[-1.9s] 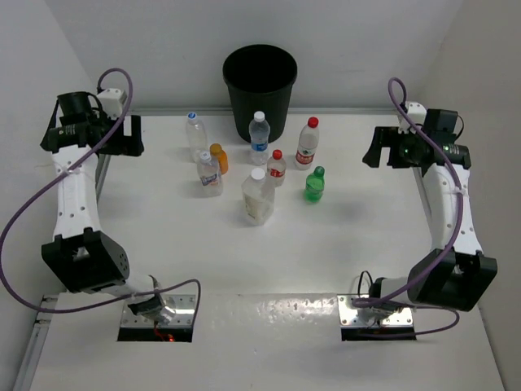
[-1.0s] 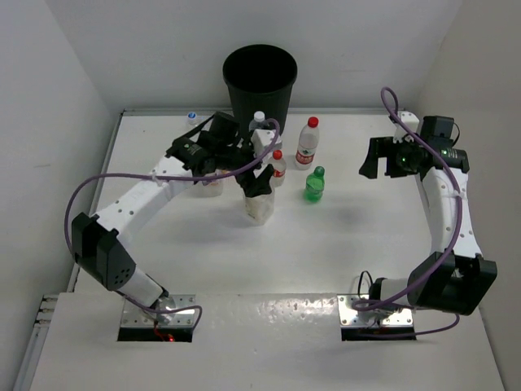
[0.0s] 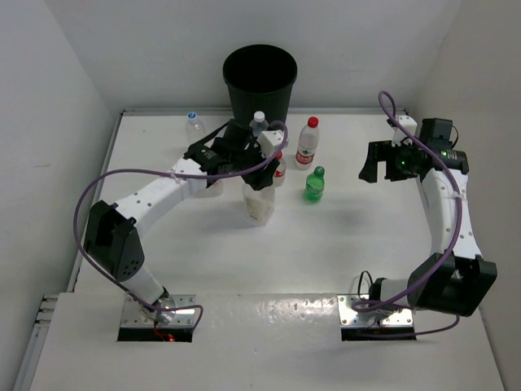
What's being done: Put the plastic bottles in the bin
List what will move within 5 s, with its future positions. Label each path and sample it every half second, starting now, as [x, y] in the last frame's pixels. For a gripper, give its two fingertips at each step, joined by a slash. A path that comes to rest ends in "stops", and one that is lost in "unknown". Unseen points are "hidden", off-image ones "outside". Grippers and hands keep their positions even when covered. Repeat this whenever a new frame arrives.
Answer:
large square clear bottle with white cap: [258, 197] [256, 179] [262, 107] [251, 47] [247, 66] [251, 87] [251, 98] stops
tall bottle with red cap and red label: [307, 144] [307, 144] [307, 144] [307, 144] [307, 144] [307, 144] [307, 144] [306, 143] [304, 78] [278, 55] [267, 94]
robot's left gripper: [263, 170]/[272, 182] [264, 149]/[272, 159] [262, 74]/[272, 85] [237, 8]/[251, 18] [239, 34]/[252, 39] [225, 22]/[257, 35] [165, 49]/[202, 61] [140, 107]/[172, 109] [151, 149]/[179, 156] [178, 165]/[200, 179] [190, 163]/[212, 179]
robot's right gripper: [362, 175]/[387, 172] [361, 175]/[387, 172] [360, 175]/[385, 172] [360, 175]/[386, 171] [359, 176]/[384, 172] [334, 155]/[357, 145] [310, 134]/[331, 125] [304, 123]/[310, 121] [316, 59]/[324, 56] [279, 21]/[288, 17] [270, 58]/[293, 49]

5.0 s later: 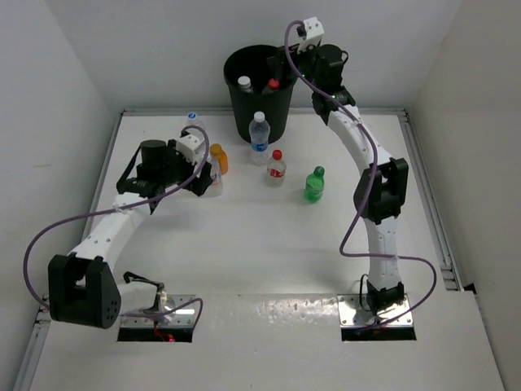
clear bottle with blue and orange label: [209, 173] [210, 171] [231, 50] [253, 46] [269, 86] hidden hidden hidden hidden hidden hidden
water bottle with blue label and white cap: [259, 138] [259, 138] [259, 138] [259, 138] [259, 138] [259, 138] [259, 138] [261, 138] [273, 118] [277, 50] [265, 80]
robot's left gripper: [190, 163]/[212, 179] [202, 163]/[215, 170] [215, 53]/[226, 60] [246, 39]/[256, 43] [235, 31]/[262, 39] [165, 11]/[201, 19] [130, 69]/[165, 72] [128, 78]/[162, 79] [138, 80]/[171, 82] [157, 79]/[188, 84] [147, 83]/[179, 86]
robot's right gripper: [270, 58]/[293, 49] [288, 58]/[315, 48] [324, 117]/[350, 110] [328, 130]/[354, 121] [326, 133]/[352, 123] [279, 145]/[298, 133] [245, 125]/[264, 114] [249, 123]/[259, 118] [265, 102]/[275, 96] [276, 31]/[289, 25] [253, 57]/[276, 48]

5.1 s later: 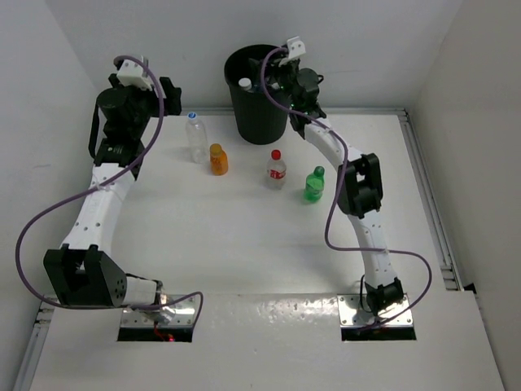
unlabelled clear bottle with blue cap: [196, 138] [196, 138] [196, 138] [202, 118] [232, 24] [248, 67] [243, 73] stops
green bottle: [314, 185] [314, 185] [314, 185] [314, 185] [314, 185] [314, 185] [314, 185] [314, 184] [313, 179] [304, 68] [283, 41]
robot's left gripper: [145, 85]/[177, 88] [161, 114]/[188, 122] [183, 121]/[205, 128] [191, 104]/[205, 108] outside/[239, 9] [238, 49]/[260, 59] outside/[260, 5] [160, 14]/[199, 25] [148, 76]/[182, 82] [155, 92]/[187, 99] [161, 101]/[192, 109]
robot's right gripper: [253, 57]/[276, 48] [296, 16]/[328, 4] [313, 84]/[340, 75] [330, 121]/[357, 112] [333, 163]/[360, 155] [333, 172]/[359, 161] [320, 191]/[344, 178] [311, 183]/[334, 173] [309, 168]/[316, 164] [320, 32]/[331, 26] [275, 26]/[285, 22]

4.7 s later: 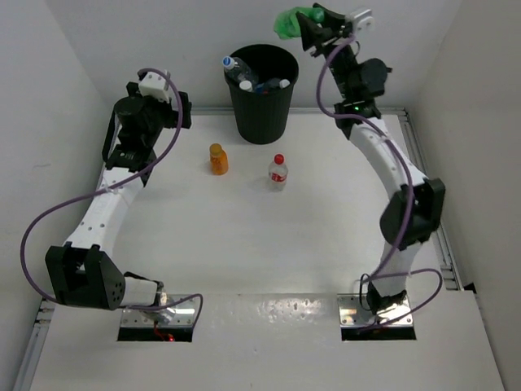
green bottle: [296, 22] [274, 54] [259, 76] [257, 77] [257, 77] hidden hidden hidden hidden [256, 77] [256, 77]
small cola bottle with red cap: [278, 173] [278, 173] [278, 173] [278, 173] [277, 166] hidden hidden [274, 71] stops
robot's left gripper: [157, 95]/[189, 102] [168, 108]/[198, 119] [248, 145]/[263, 168] [275, 151]/[288, 172] [286, 150]/[291, 156] [284, 48]/[291, 57] [287, 39]/[296, 46] [271, 36]/[297, 54] outside [132, 80]/[165, 83] [123, 93]/[156, 96]
robot's right gripper: [301, 11]/[313, 5] [265, 43]/[287, 33] [297, 33]/[327, 20] [356, 77]/[390, 68] [364, 92]/[398, 83] [348, 116]/[378, 107] [340, 129]/[370, 118] [339, 137]/[369, 125] [294, 153]/[312, 136] [223, 157]/[235, 139] [205, 151]/[219, 135]

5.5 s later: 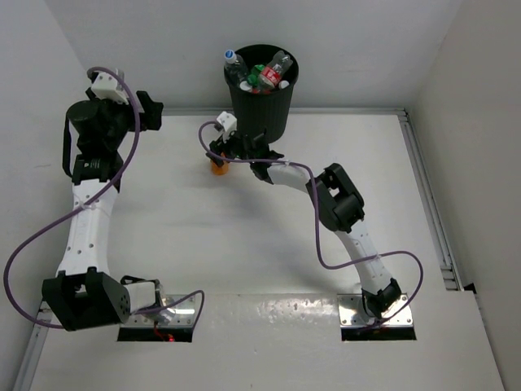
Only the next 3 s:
small orange bottle: [218, 160] [220, 158] [249, 75] [260, 39] [257, 44] [257, 50] [257, 55]
robot's left gripper: [127, 100]/[159, 103] [130, 102]/[160, 103] [148, 99]/[178, 103] [151, 99]/[182, 103] [143, 111]/[174, 113] [147, 109]/[177, 111] [158, 92]/[189, 99]
robot's right gripper: [209, 151]/[221, 139] [215, 151]/[220, 144] [230, 95]/[238, 88] [262, 36]/[273, 31] [255, 44]/[265, 39] [256, 42]/[285, 28] [297, 11]/outside

